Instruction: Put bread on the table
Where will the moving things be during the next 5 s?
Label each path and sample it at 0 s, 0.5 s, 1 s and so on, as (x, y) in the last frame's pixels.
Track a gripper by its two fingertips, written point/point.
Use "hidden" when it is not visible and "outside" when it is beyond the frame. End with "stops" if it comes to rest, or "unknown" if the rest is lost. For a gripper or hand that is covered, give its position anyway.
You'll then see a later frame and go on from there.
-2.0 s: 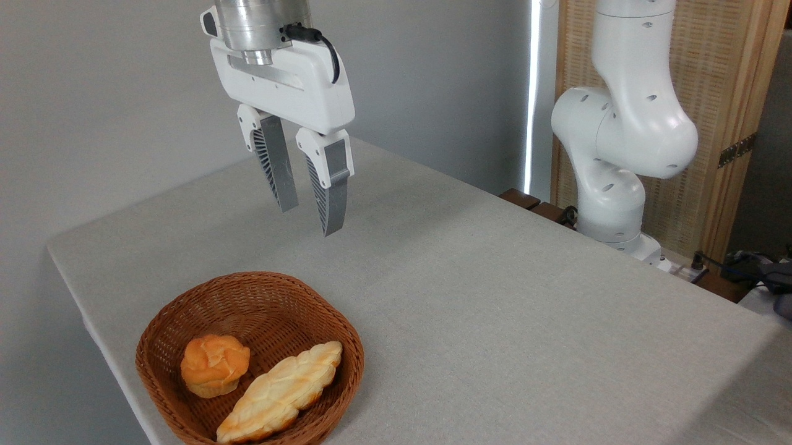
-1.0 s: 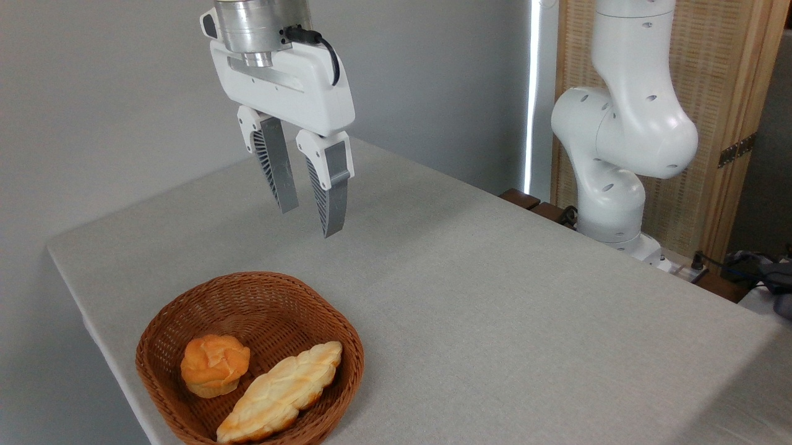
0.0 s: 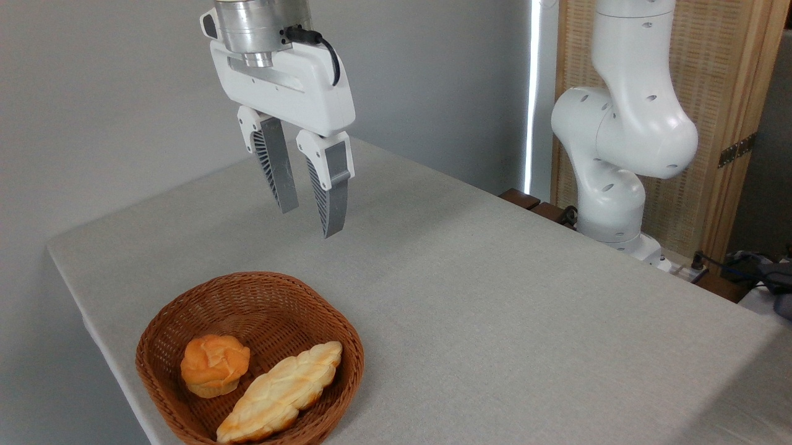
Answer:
robot gripper: (288, 210)/(332, 235) (289, 211)/(332, 235) (290, 211)/(332, 235) (287, 212)/(329, 236) (283, 212)/(326, 238) (270, 223)/(309, 251) (248, 251)/(276, 285) (241, 289)/(257, 327) (230, 316)/(237, 355) (219, 336)/(219, 375) (214, 349)/(212, 386)

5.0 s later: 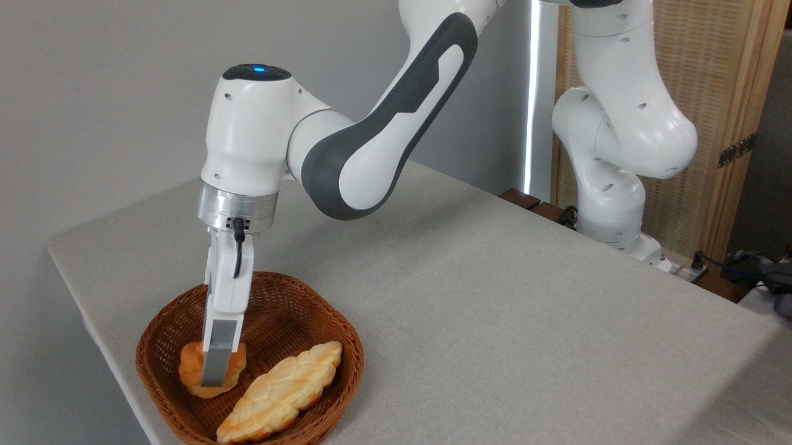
round orange muffin bread: (212, 368) (213, 371) (211, 370) (211, 360) (220, 340) (264, 305) (331, 260) (342, 253) (341, 259) (353, 272) (353, 272)
robot gripper: (214, 349)/(212, 386) (213, 358)/(210, 382) (211, 359)/(208, 376) (211, 349)/(209, 365) (218, 328)/(217, 344) (260, 293)/(262, 309) (324, 249)/(332, 265) (334, 242)/(343, 258) (331, 244)/(341, 262) (327, 240)/(343, 266) (316, 226)/(340, 252)

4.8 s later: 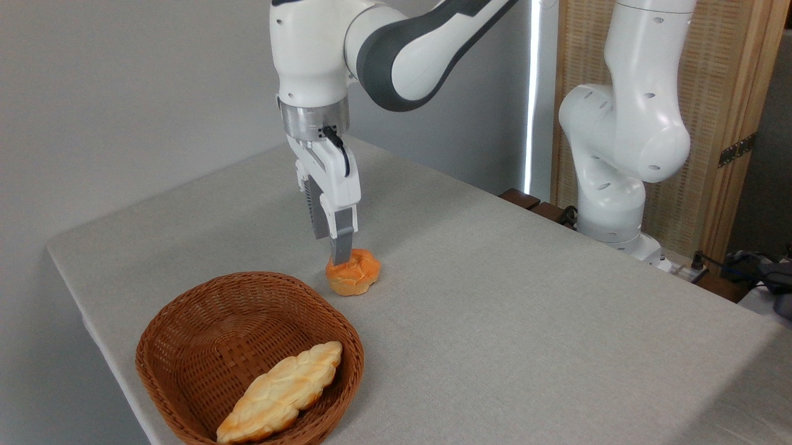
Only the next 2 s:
robot gripper: (322, 237)/(340, 263) (306, 210)/(339, 235) (291, 194)/(330, 219) (283, 196)/(320, 221) (283, 198)/(321, 221)

